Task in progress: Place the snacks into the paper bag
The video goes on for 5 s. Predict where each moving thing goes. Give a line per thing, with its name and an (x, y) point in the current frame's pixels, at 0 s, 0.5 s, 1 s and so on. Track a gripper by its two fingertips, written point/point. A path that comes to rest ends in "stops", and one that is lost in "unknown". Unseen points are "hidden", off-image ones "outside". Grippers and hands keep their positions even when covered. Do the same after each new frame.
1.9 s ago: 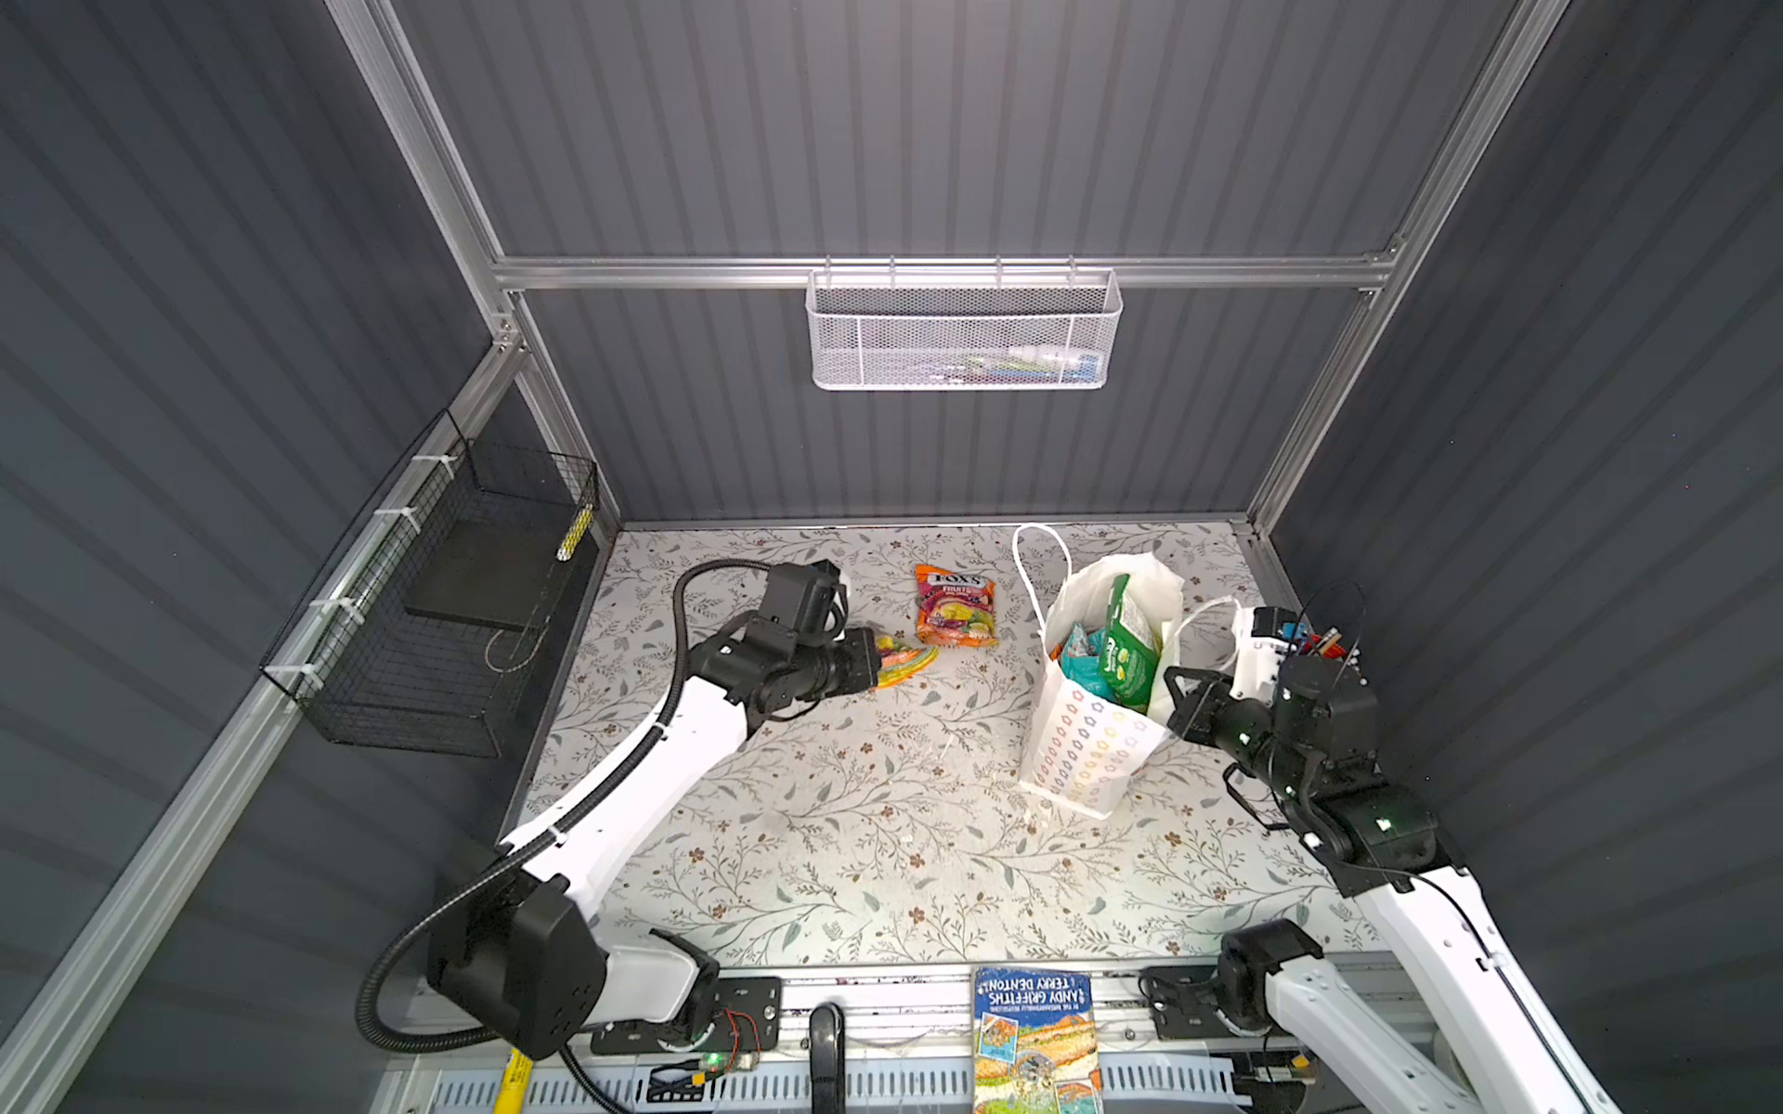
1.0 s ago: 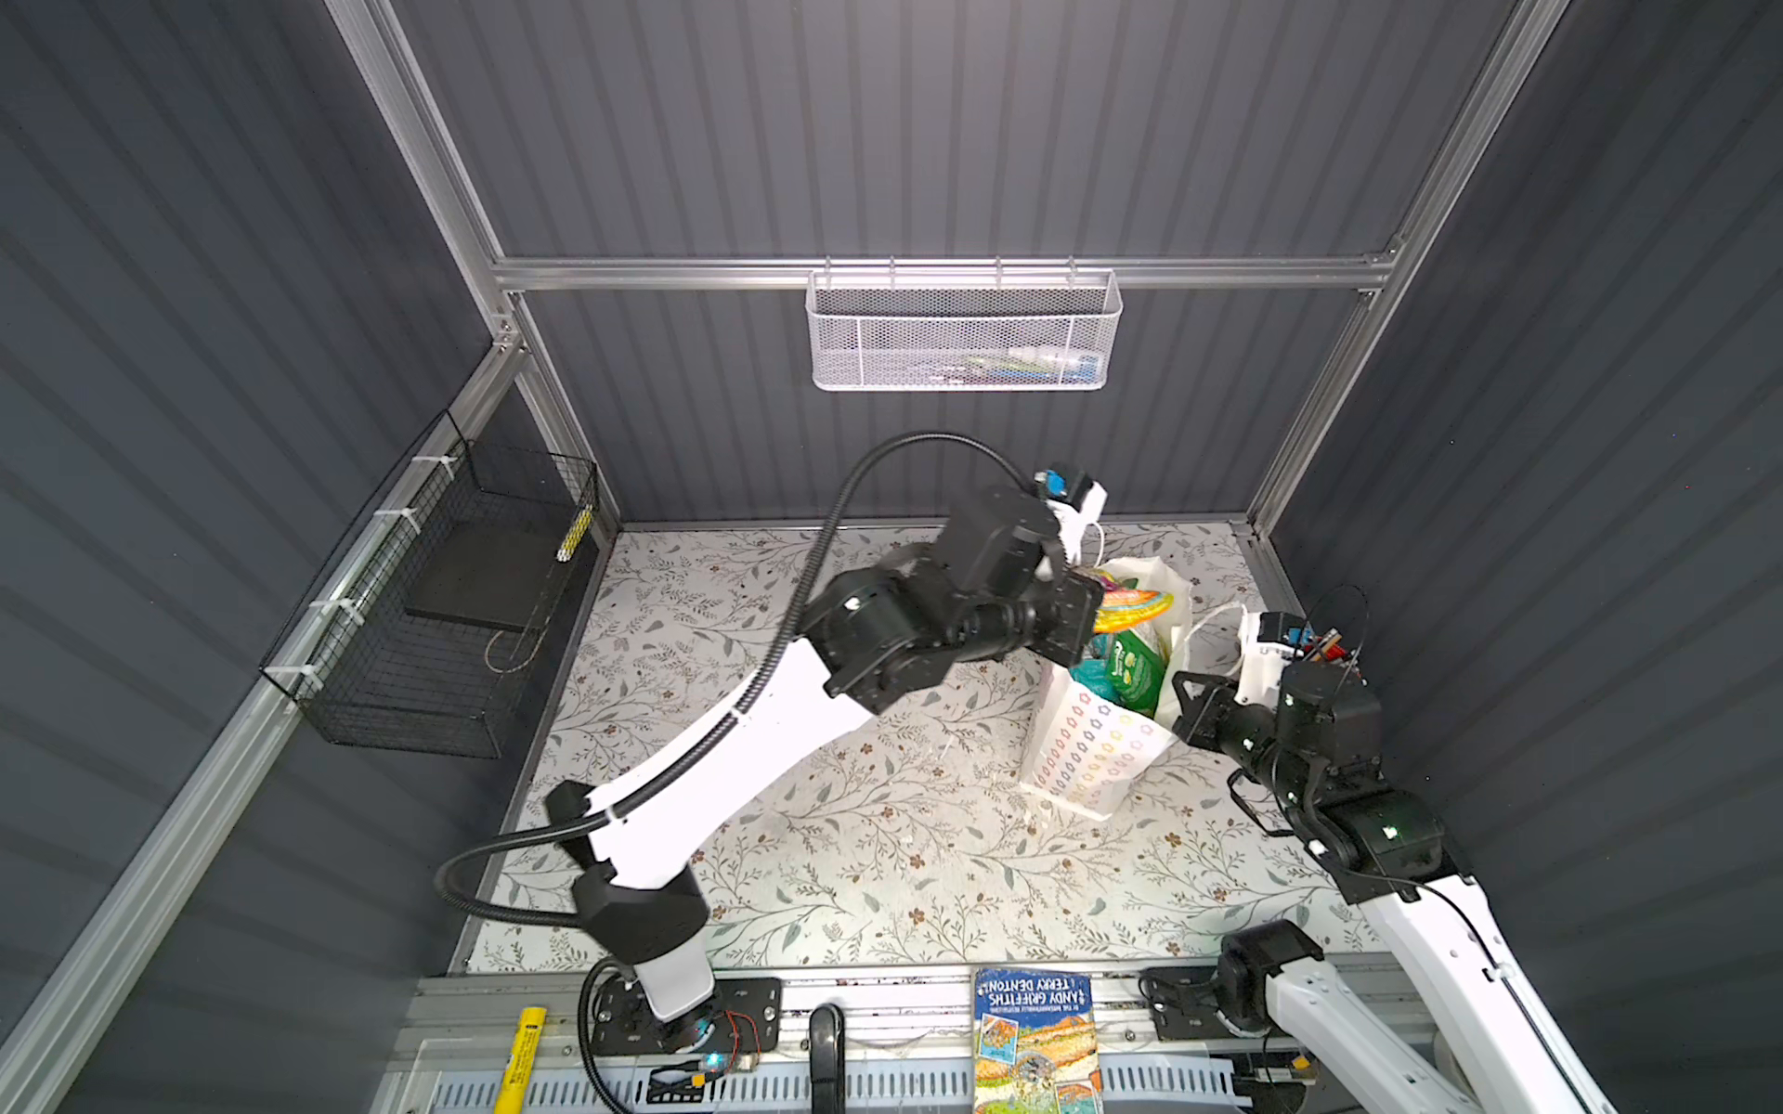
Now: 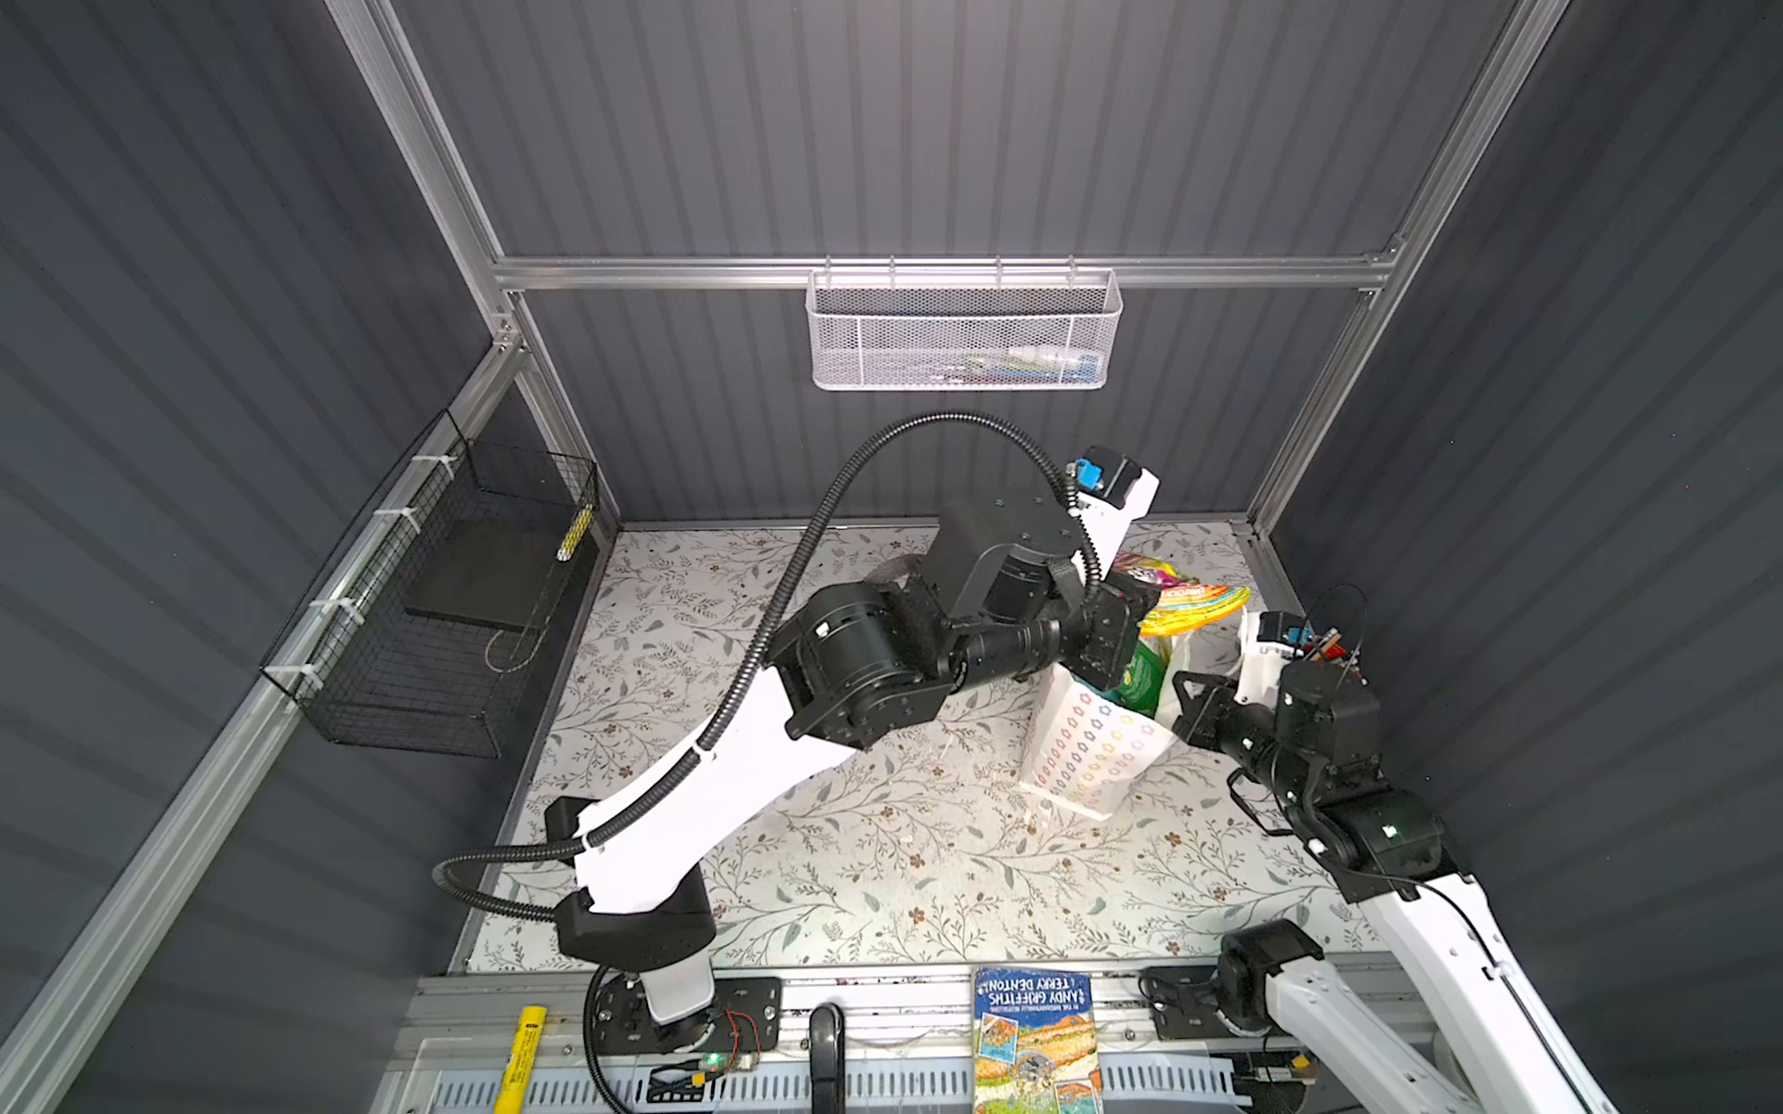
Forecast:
yellow snack packet: (1184, 599) (1216, 646) (1168, 675) (1157, 679) (1146, 674) (1151, 697) (1128, 710) (1125, 709) (1112, 702) stops
robot's left gripper: (1150, 593)/(1156, 596) (1190, 631)/(1195, 634) (1148, 655)/(1153, 658) (1137, 650)/(1142, 653) (1119, 602)/(1157, 621) (1125, 653)/(1144, 665) (1126, 660)/(1149, 676) (1032, 603)/(1110, 654) (871, 602)/(939, 604) (887, 609)/(938, 600) (912, 617)/(949, 609)

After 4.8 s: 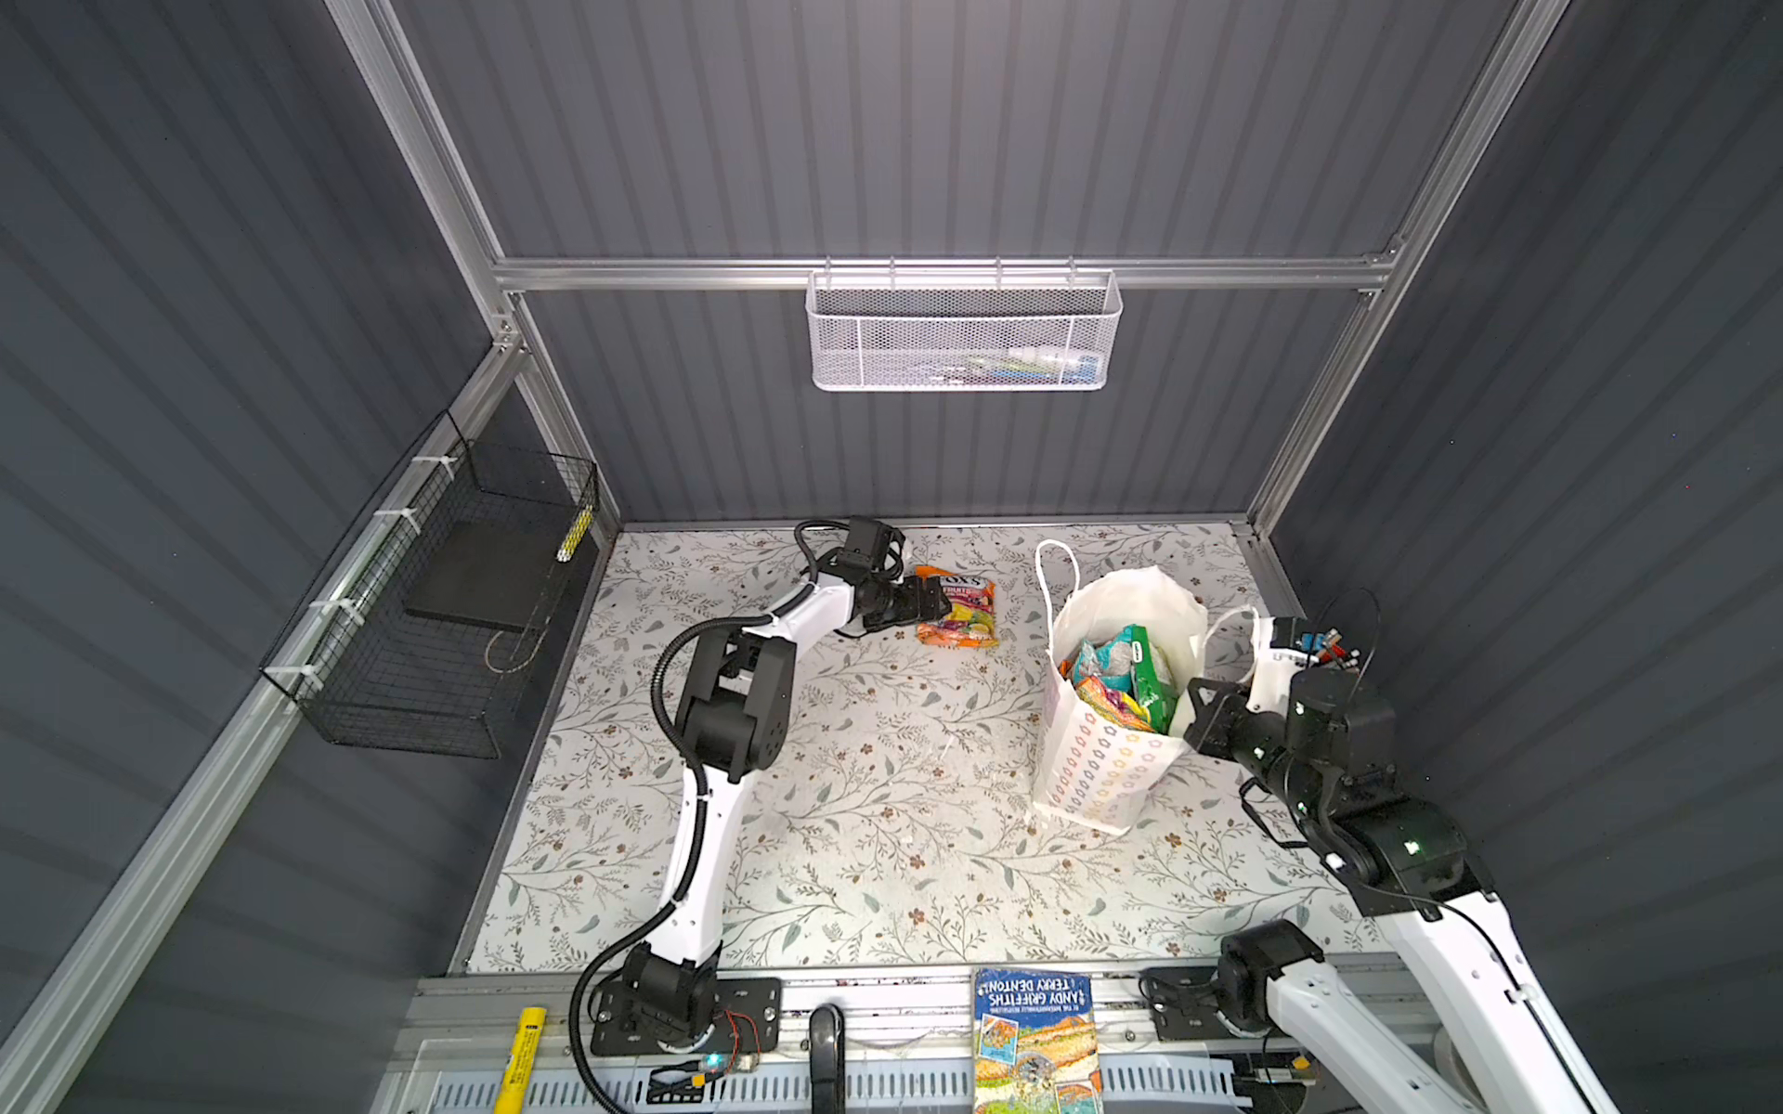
orange candy packet: (956, 607) (961, 607) (969, 604) (955, 581) (955, 568) (1015, 542) (1122, 564) (1166, 605) (1169, 640) (1165, 668) (1168, 667)
robot's left gripper: (904, 615)/(948, 606) (926, 618)/(952, 612) (950, 620)/(950, 619) (945, 576)/(946, 576) (932, 562)/(933, 562) (968, 525)/(969, 525) (1128, 542)/(1129, 543) (1147, 593)/(1148, 593) (1164, 633)/(1165, 634) (1132, 634)/(1153, 653) (1139, 592)/(1164, 611)

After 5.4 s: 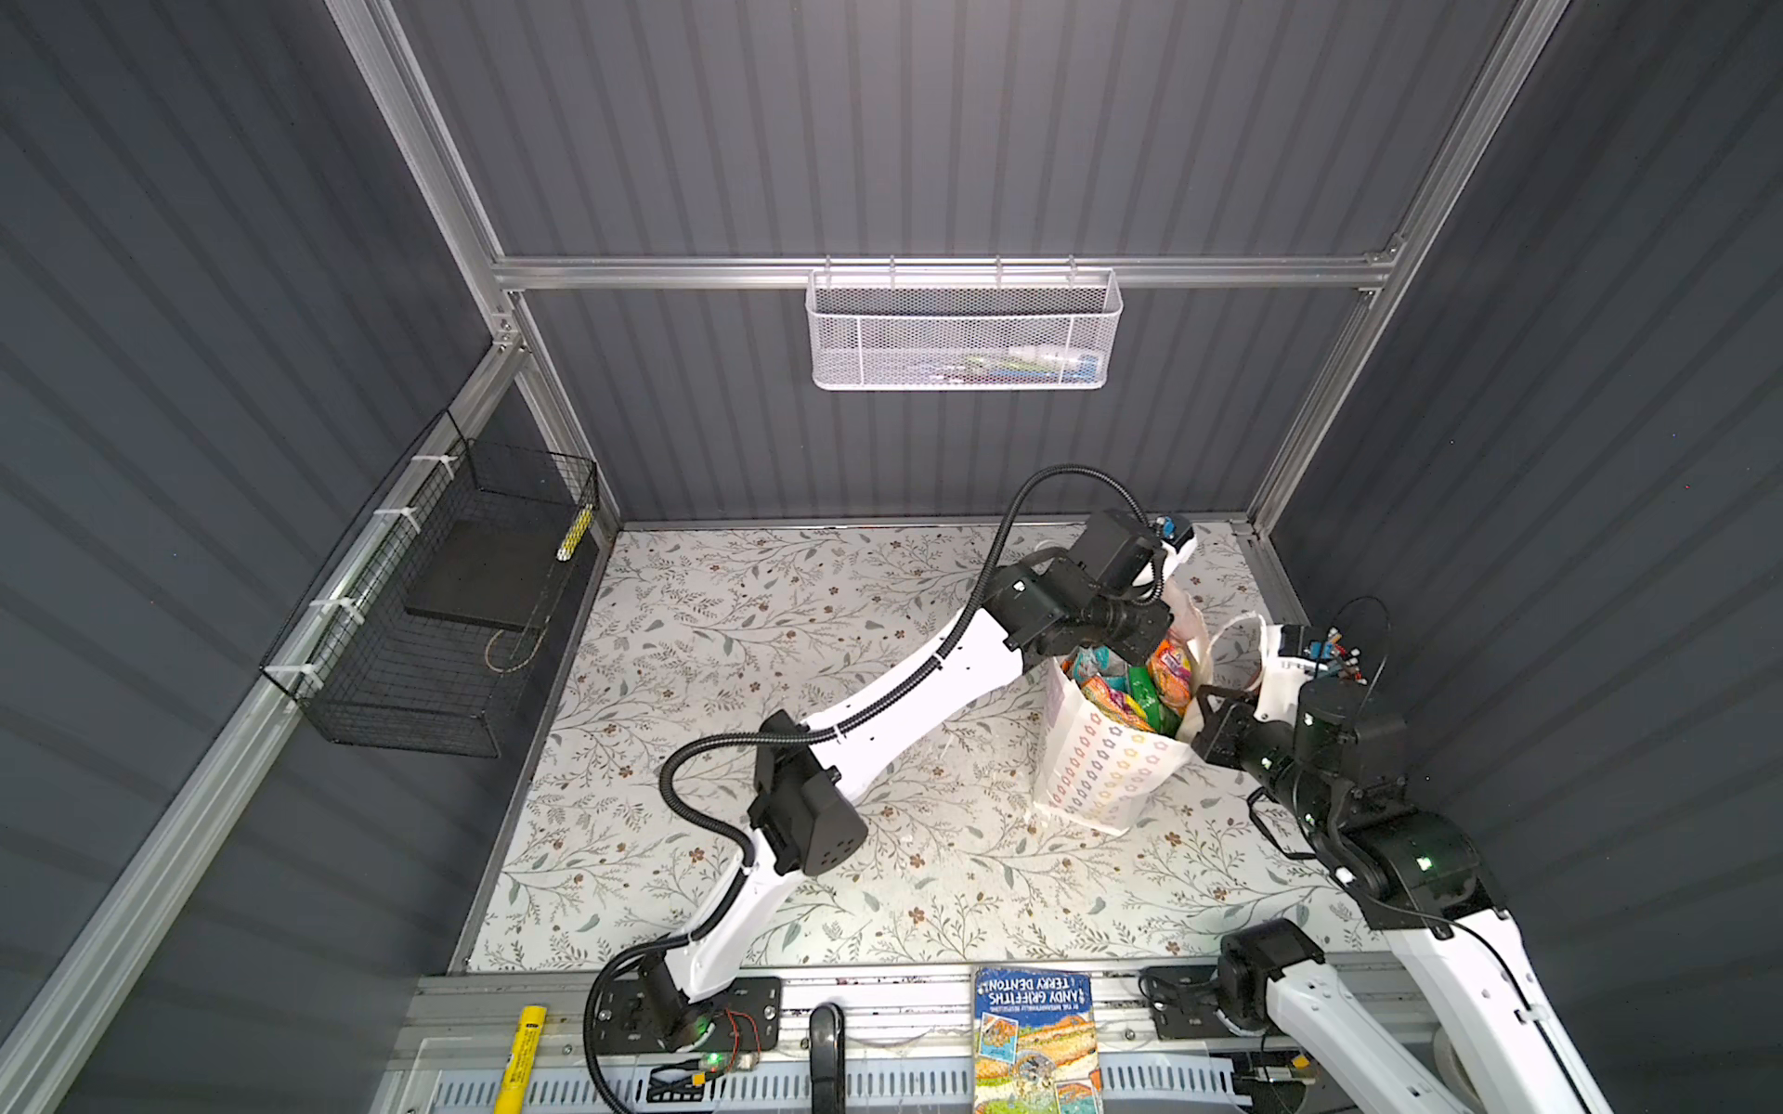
yellow snack packet: (1112, 702) (1117, 699) (1123, 704) (1130, 707) (1094, 676) (1027, 642) (950, 677) (964, 644) (960, 640) (978, 656) (984, 654)
orange candy packet: (1170, 671) (1181, 677) (1183, 667) (1187, 661) (1165, 638) (1105, 608) (991, 625) (1008, 600) (1008, 590) (1024, 603) (1032, 605)
white paper bag: (1120, 699) (1123, 705) (1129, 708) (1135, 710) (1112, 692) (1061, 671) (973, 682) (974, 661) (976, 648) (995, 654) (1004, 655)
green snack packet: (1145, 691) (1148, 699) (1151, 694) (1155, 692) (1129, 664) (1069, 628) (965, 650) (982, 623) (983, 615) (1001, 631) (1006, 632)
teal snack packet: (1100, 668) (1103, 677) (1109, 674) (1116, 671) (1094, 651) (1038, 629) (935, 653) (949, 624) (950, 619) (968, 627) (976, 627)
robot's left gripper: (1152, 611)/(1167, 623) (1160, 640)/(1173, 649) (1115, 567)/(1182, 616) (1024, 555)/(1094, 594) (1082, 550)/(1090, 554) (998, 514)/(999, 515) (896, 544)/(897, 545) (912, 500)/(913, 500) (880, 574)/(881, 574) (879, 562)/(889, 564) (861, 548)/(939, 561)
robot's right gripper: (1200, 690)/(1203, 690) (1202, 694)/(1204, 694) (1203, 692)/(1205, 693) (1208, 657)/(1247, 669) (1234, 632)/(1237, 633) (1153, 524)/(1155, 525) (1060, 562)/(1062, 563) (1038, 521)/(1040, 521) (1034, 583)/(1036, 583) (1051, 569)/(1063, 572) (1067, 568)/(1114, 586)

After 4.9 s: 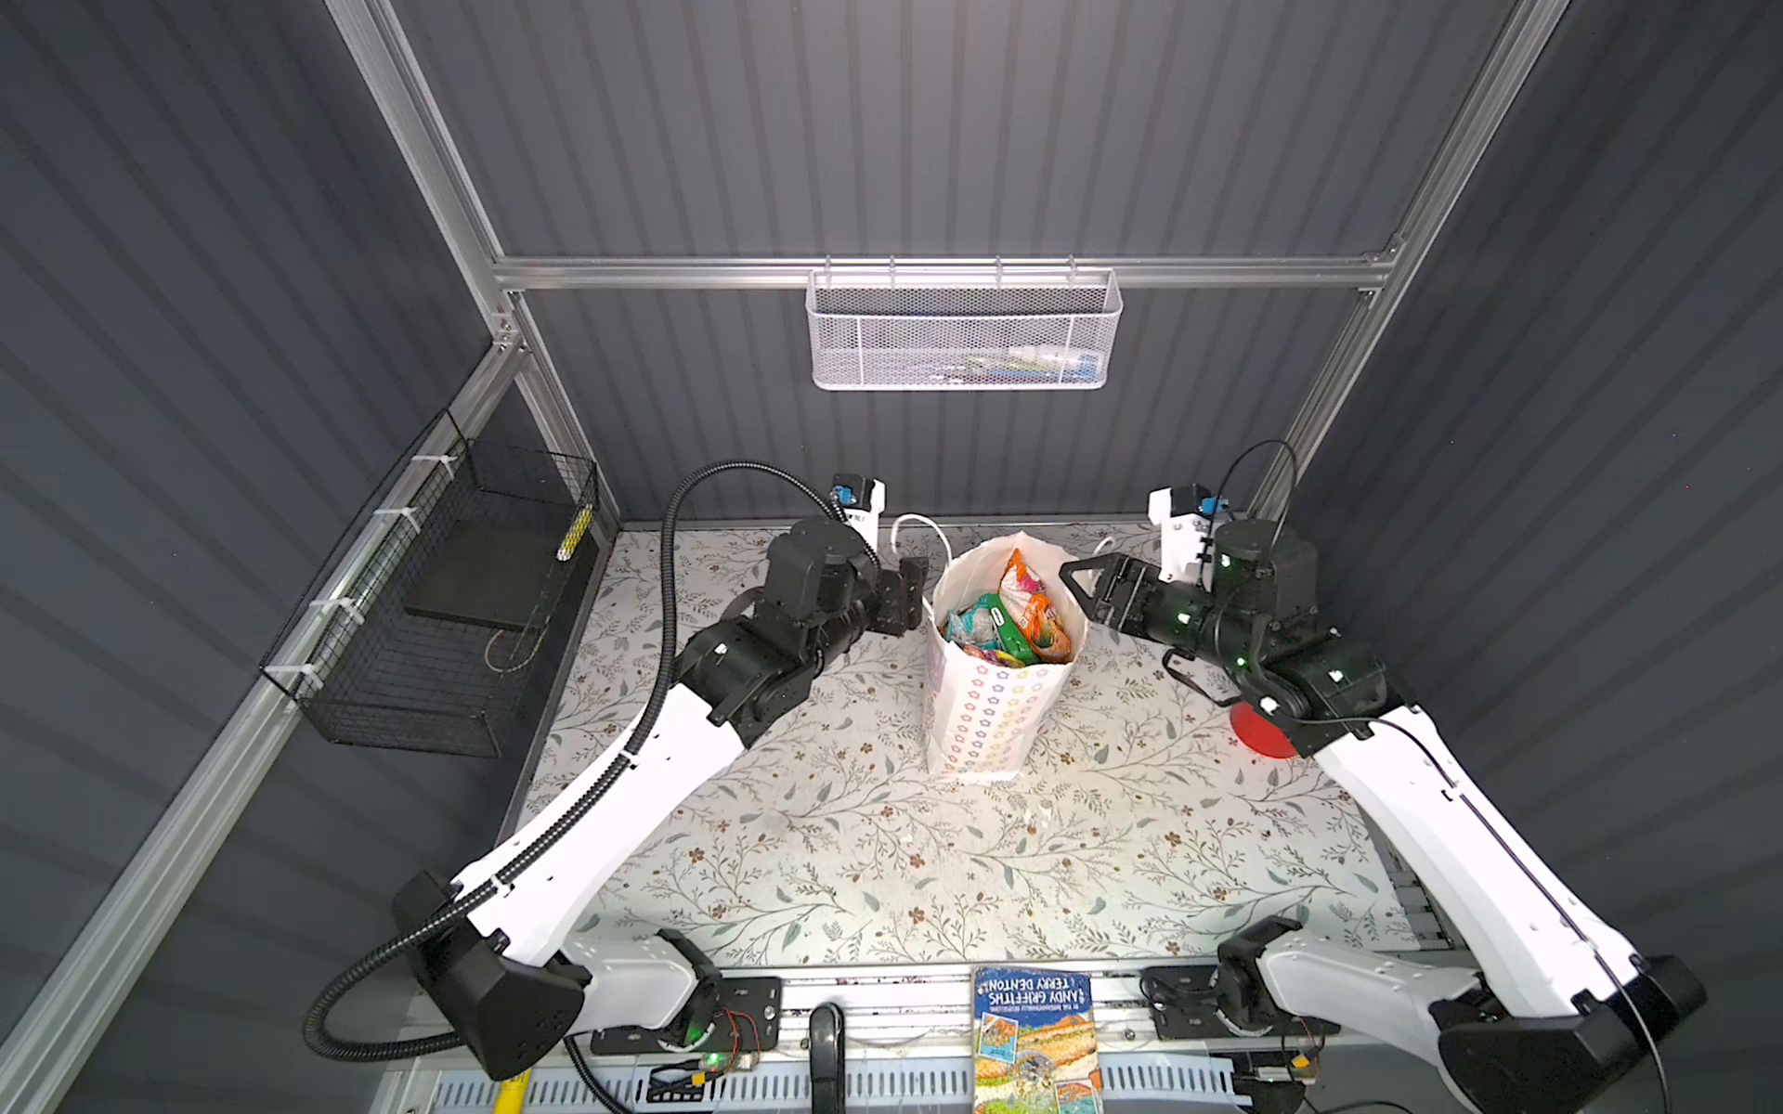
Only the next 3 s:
robot's left gripper: (868, 554)/(923, 563) (869, 543)/(948, 559) (695, 633)/(780, 607) (645, 717)/(712, 694) (670, 692)/(736, 678) stops
robot's right gripper: (1062, 570)/(1096, 582) (1103, 568)/(1161, 591) (1209, 601)/(1288, 628) (1179, 689)/(1252, 708) (1174, 661)/(1244, 675) stops

